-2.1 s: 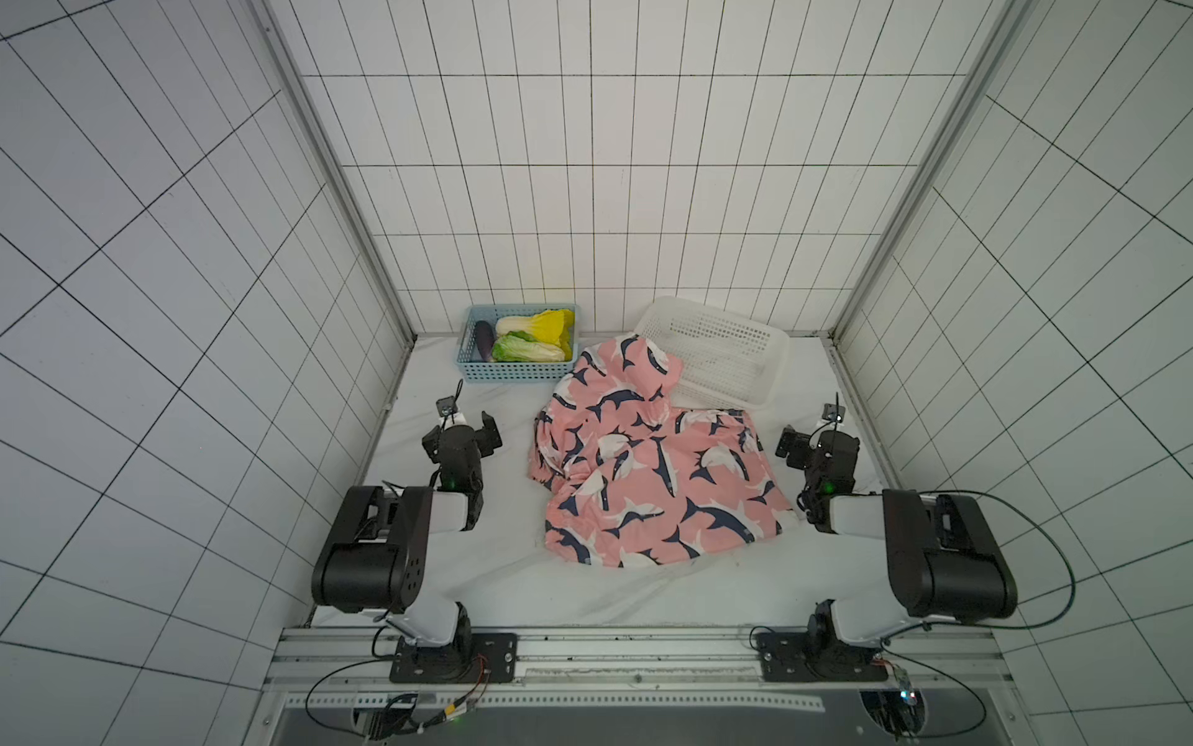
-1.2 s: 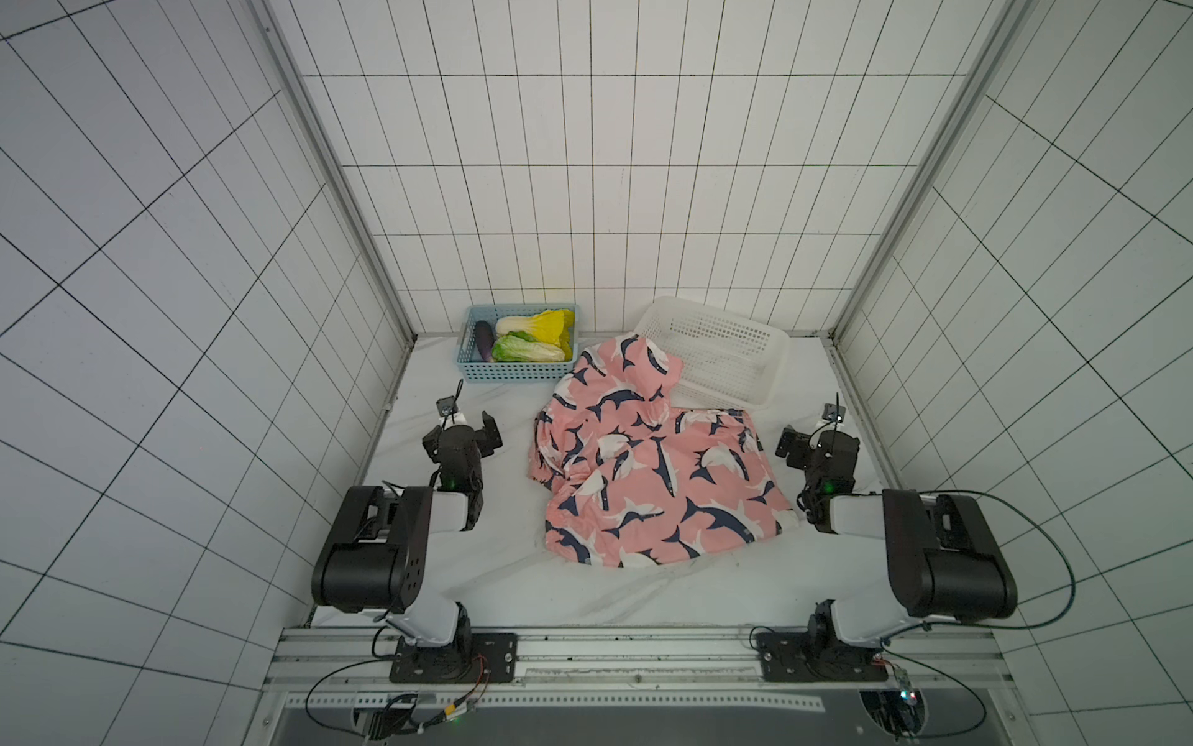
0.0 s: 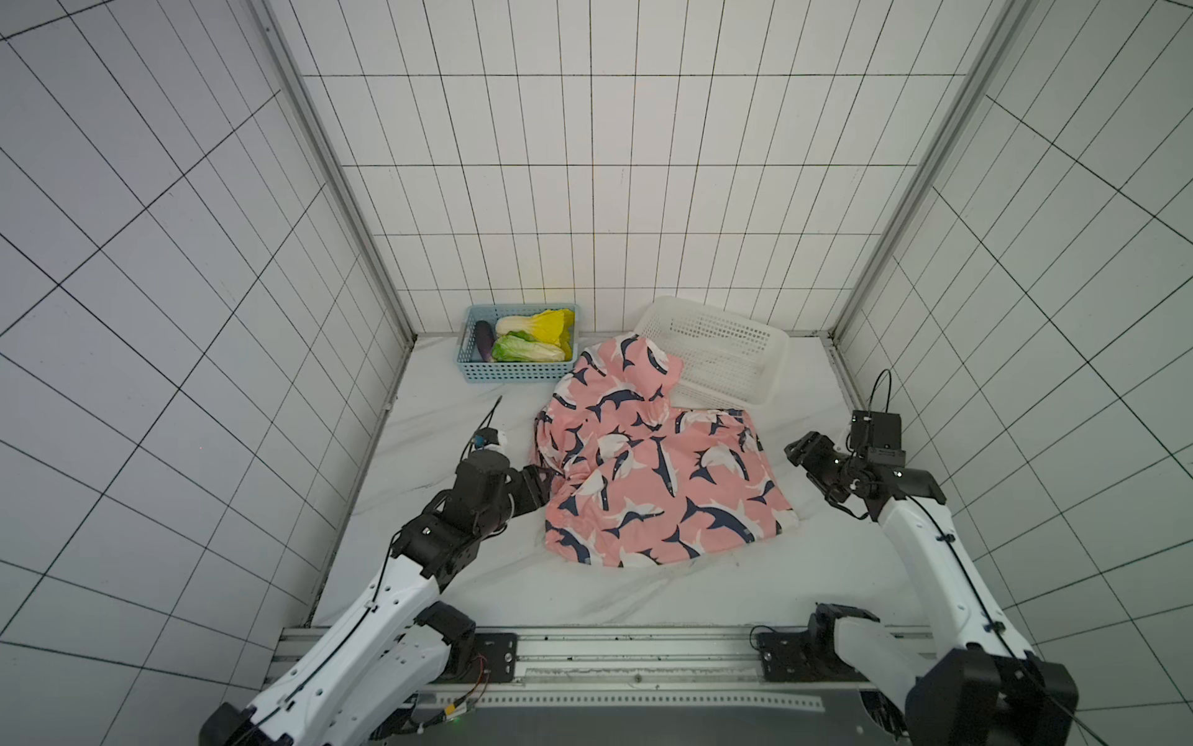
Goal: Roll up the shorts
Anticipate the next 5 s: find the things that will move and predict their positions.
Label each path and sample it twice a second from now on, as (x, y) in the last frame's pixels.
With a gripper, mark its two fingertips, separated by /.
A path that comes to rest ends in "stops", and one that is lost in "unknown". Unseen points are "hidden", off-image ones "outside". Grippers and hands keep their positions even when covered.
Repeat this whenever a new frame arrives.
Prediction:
pink shark-print shorts: (651, 466) (651, 466) (651, 466) (651, 466) (651, 466) (651, 466) (633, 421) (654, 376) (667, 419) (665, 464) (677, 476)
robot's left gripper: (523, 484)/(551, 474) (526, 549)/(568, 535) (536, 541)/(578, 531) (559, 534)/(579, 532) (555, 522)/(577, 522) (560, 540)/(585, 540) (551, 439)/(552, 439) (529, 349)/(530, 349) (538, 386)/(539, 386) (526, 443)/(554, 428) (567, 445)/(586, 430)
robot's right gripper: (785, 449)/(808, 472) (767, 496)/(792, 522) (766, 510)/(791, 538) (764, 514)/(784, 538) (771, 505)/(790, 528) (773, 504)/(786, 520) (789, 442)/(790, 444) (889, 295)/(890, 296) (836, 329)/(836, 330) (792, 377)/(792, 378) (786, 384)/(786, 385)

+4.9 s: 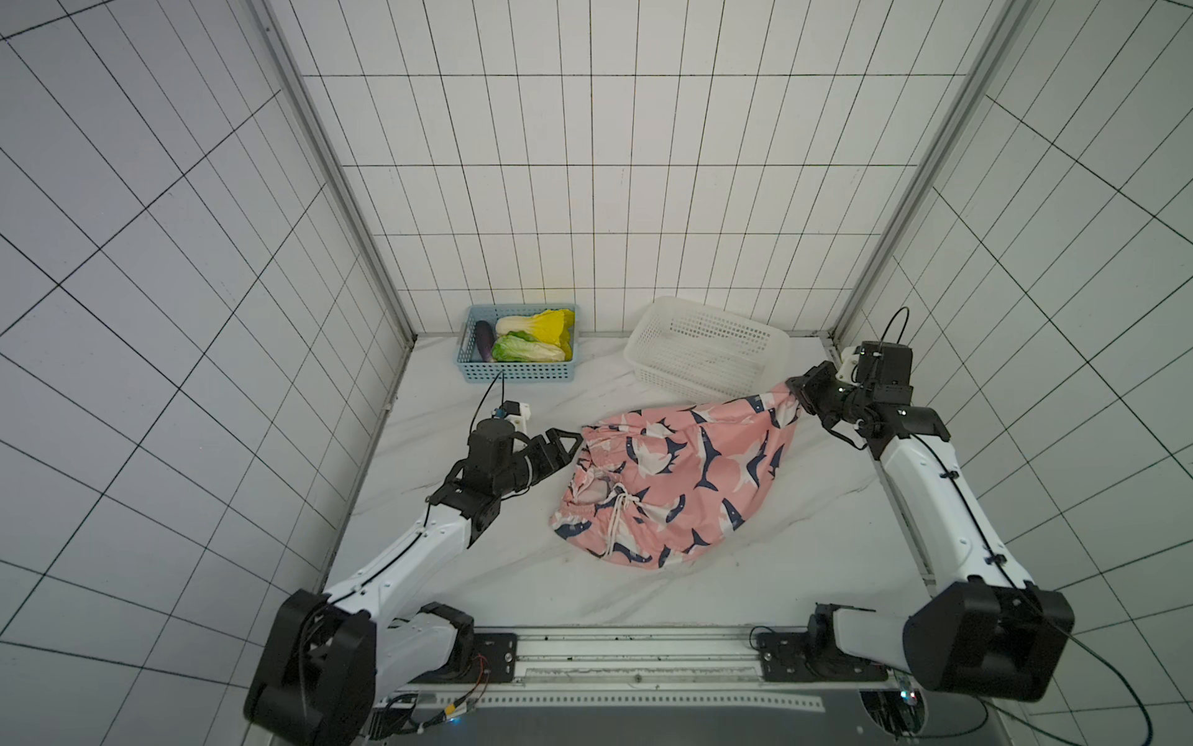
pink shark-print shorts: (677, 476) (677, 477) (677, 477) (677, 477) (677, 477) (676, 476) (674, 467) (661, 399) (653, 416) (633, 346) (616, 368)
robot's left gripper: (559, 453)/(581, 437) (586, 443)/(603, 427) (593, 456)/(610, 440) (597, 461)/(614, 445) (595, 462)/(610, 450) (602, 461)/(617, 448) (593, 422)/(594, 422) (536, 342)/(536, 342) (532, 361)/(532, 361) (484, 249)/(484, 249) (496, 402)/(496, 402)
robot's right gripper: (787, 381)/(787, 383) (785, 384)/(786, 385) (784, 386)/(785, 387) (784, 385)/(784, 387) (783, 385)/(784, 387) (782, 385)/(783, 387) (795, 388)/(796, 389) (827, 351)/(827, 352) (829, 353)/(829, 355) (802, 217)/(802, 218) (815, 330)/(815, 330)

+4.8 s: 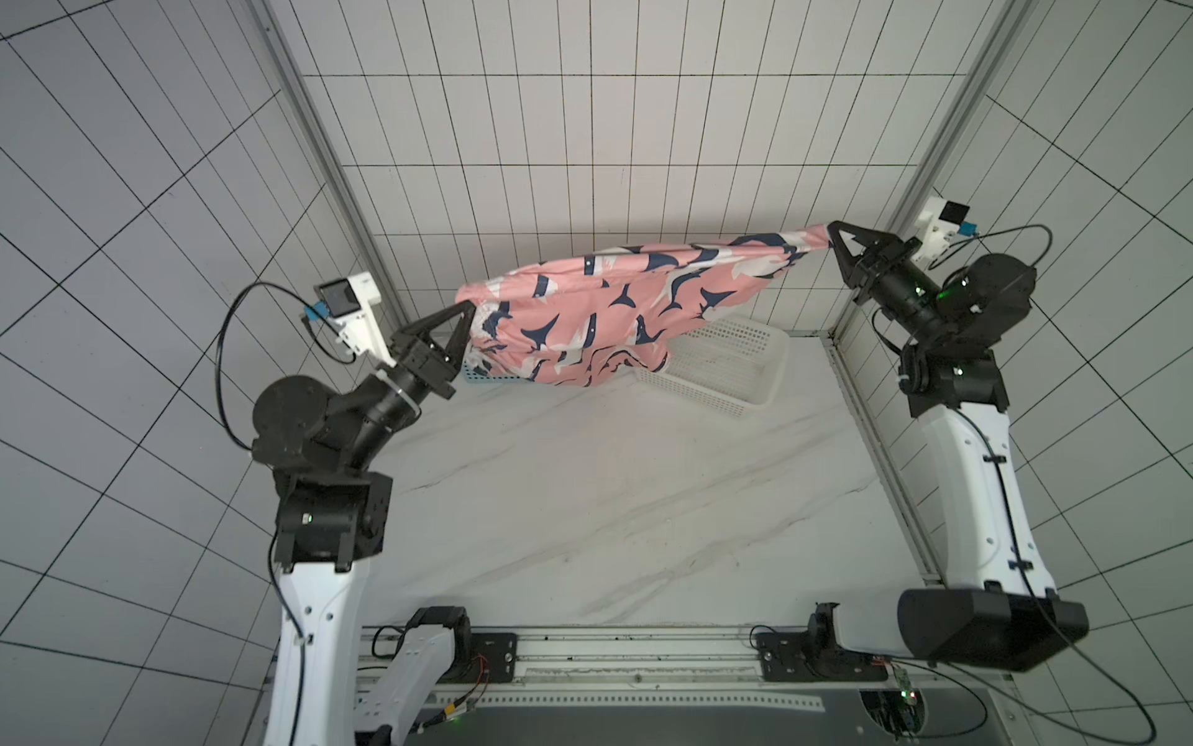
pink shark-print shorts: (615, 308) (618, 457) (613, 487) (593, 470) (586, 473) (582, 476) (607, 397) (636, 314) (652, 369) (651, 458) (643, 458)
white plastic basket: (708, 351) (708, 351) (708, 351) (708, 351) (711, 350) (736, 350) (777, 353) (796, 356) stops
robot's left gripper: (470, 303)/(471, 303) (515, 499)/(515, 499) (524, 567)/(524, 567) (513, 567)/(514, 566) (496, 565)/(497, 565) (505, 529)/(505, 528) (536, 441)/(536, 441) (505, 260)/(505, 260) (526, 445)/(526, 445) (523, 504)/(523, 503) (515, 499)/(515, 498)
robot's right gripper: (834, 224)/(834, 225) (776, 434)/(776, 436) (748, 389)/(749, 390) (652, 328)/(653, 329) (613, 341)/(614, 342) (661, 372)/(662, 373) (753, 364)/(754, 365) (848, 200)/(849, 201) (820, 369)/(821, 370) (787, 394)/(788, 394) (728, 366)/(729, 367)

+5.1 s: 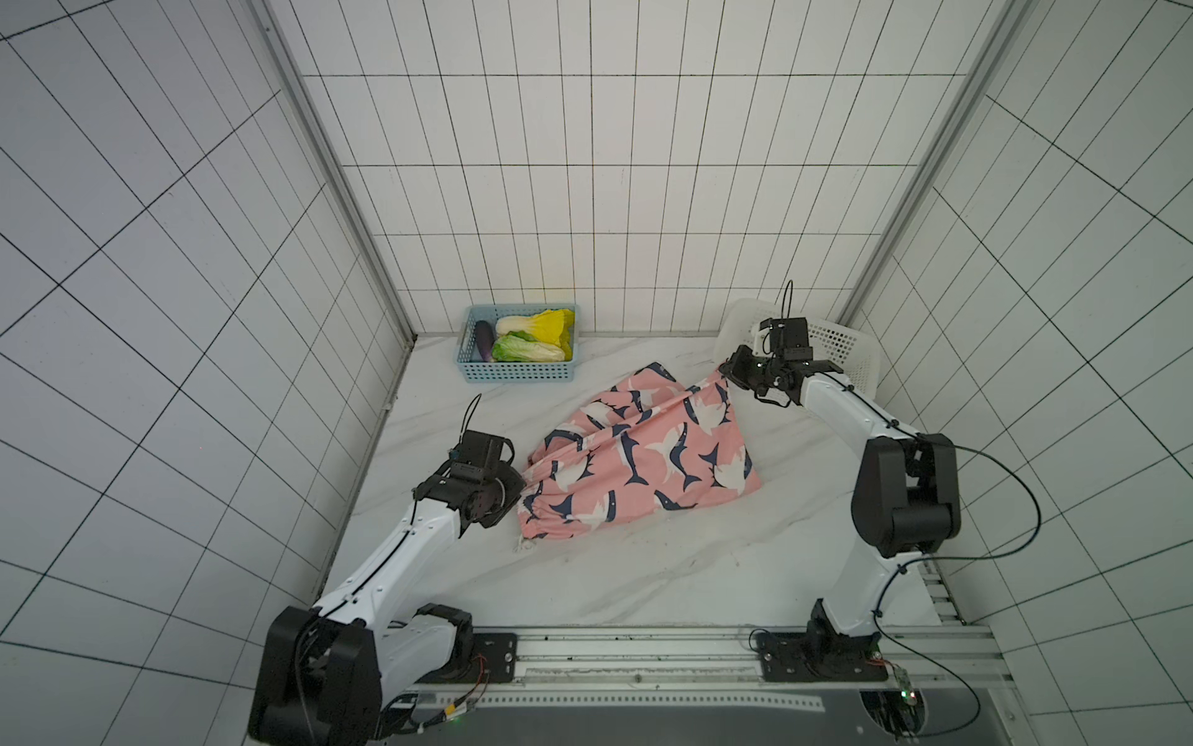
pink shark-print shorts: (641, 457) (632, 449) (632, 449) (632, 449) (632, 449) (632, 449) (613, 449) (613, 449) (610, 451) (596, 455) (596, 455)
robot's left gripper: (514, 492)/(514, 492) (484, 494)/(509, 470) (510, 453)/(541, 437) (503, 466)/(533, 453) (509, 471)/(522, 465) (515, 468)/(515, 467) (489, 456)/(489, 455) (488, 461)/(489, 461) (490, 462)/(490, 462) (471, 470)/(471, 469) (472, 471)/(472, 471)
robot's right gripper: (723, 367)/(724, 367) (715, 344)/(727, 351) (690, 362)/(707, 367) (689, 373)/(707, 381) (696, 389)/(710, 395) (699, 390)/(700, 391) (696, 326)/(697, 326) (680, 384)/(694, 389) (681, 388)/(695, 393) (669, 387)/(685, 390) (659, 386)/(675, 390)

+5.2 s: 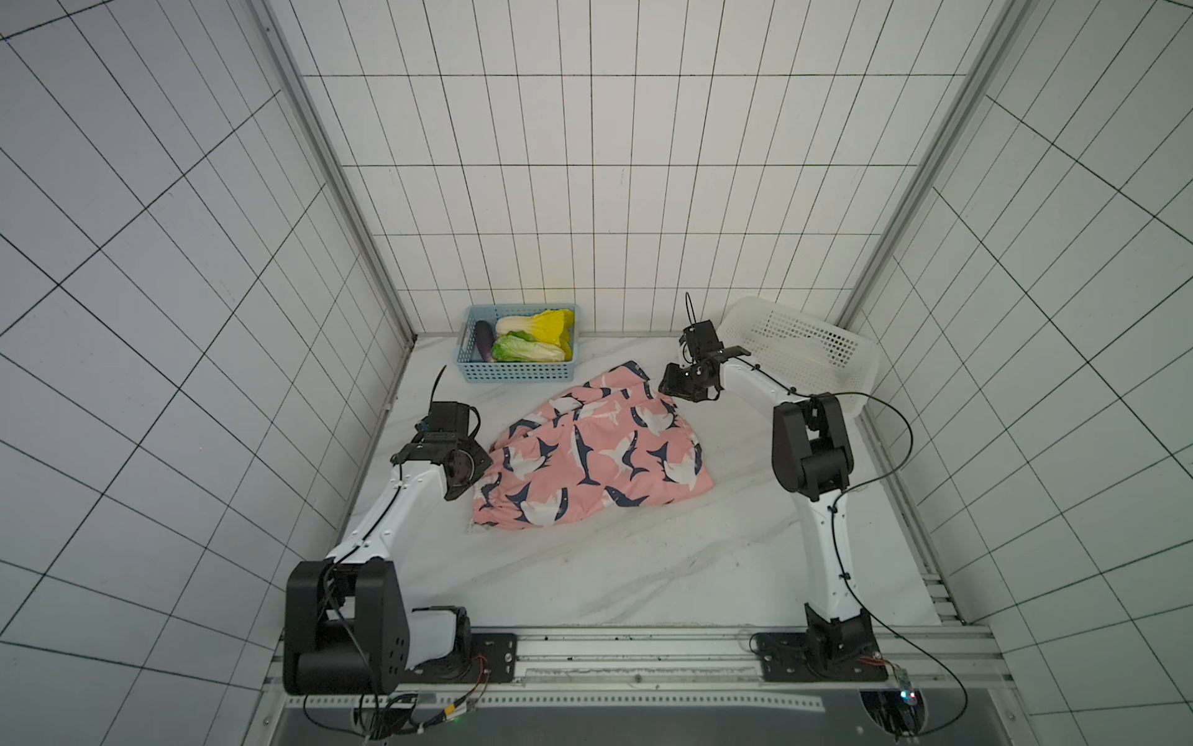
pink shark-print shorts: (596, 455) (596, 455) (596, 455) (595, 449) (590, 436) (583, 435) (585, 435) (602, 433) (640, 421) stops
robot's left gripper: (472, 471)/(473, 471) (473, 471)/(474, 471) (473, 471)/(473, 471) (471, 471)/(472, 470) (462, 459)/(462, 458) (449, 470)/(471, 448) (477, 468)/(496, 453) (501, 502)/(520, 487) (574, 493)/(591, 483) (521, 456)/(550, 435) (536, 462)/(558, 437)
robot's right gripper: (658, 388)/(672, 391) (654, 386)/(668, 390) (659, 396)/(668, 398) (663, 379)/(664, 379) (659, 310)/(660, 310) (655, 346)/(668, 349) (639, 421)/(650, 423) (683, 418)/(692, 422) (684, 361)/(697, 363) (649, 448)/(662, 447) (600, 497)/(610, 495)

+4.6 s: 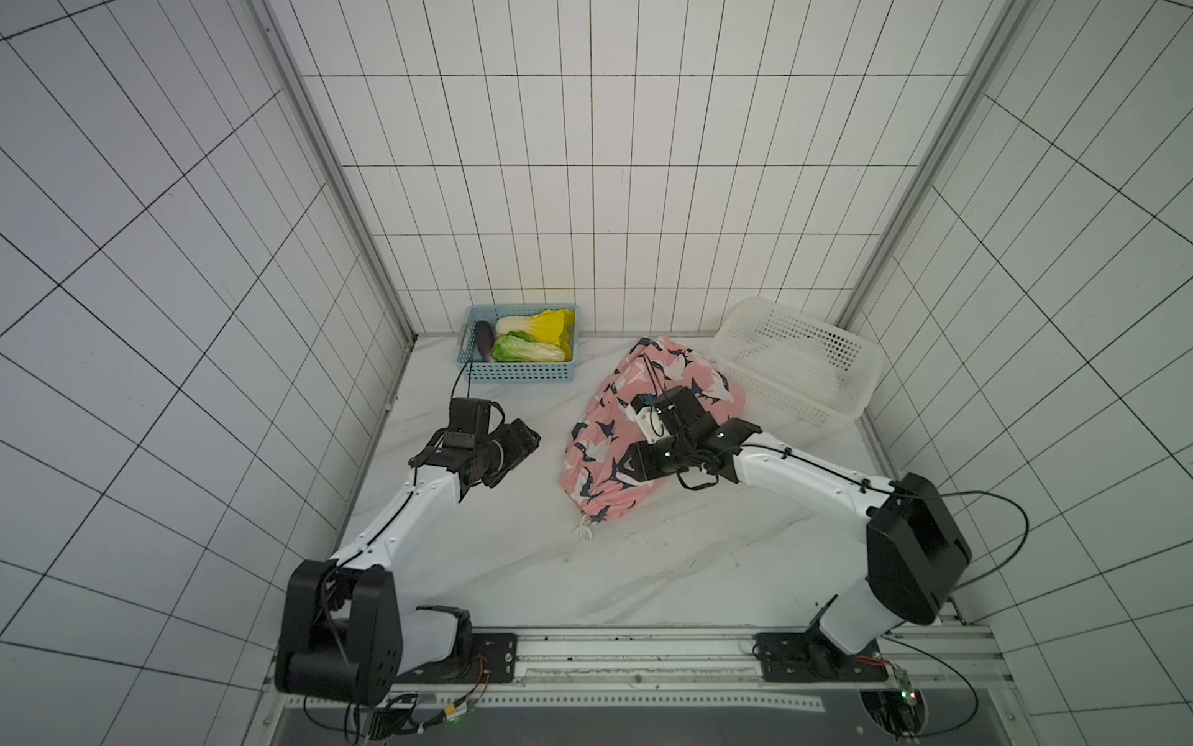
robot's left gripper: (513, 462)/(539, 437) (545, 468)/(567, 444) (569, 476)/(594, 454) (592, 475)/(607, 461) (597, 476)/(611, 459) (592, 471)/(592, 470) (584, 466)/(585, 465) (576, 470)/(577, 468) (574, 470)/(576, 469) (571, 474)/(572, 472) (531, 454)/(552, 433)
robot's right gripper: (618, 468)/(630, 465) (610, 506)/(619, 505) (616, 502)/(623, 501) (613, 499)/(620, 499) (614, 499)/(620, 499) (616, 500)/(622, 499) (633, 508)/(657, 494) (591, 539)/(618, 496) (580, 519)/(604, 483) (594, 507)/(596, 504) (596, 516)/(598, 514)

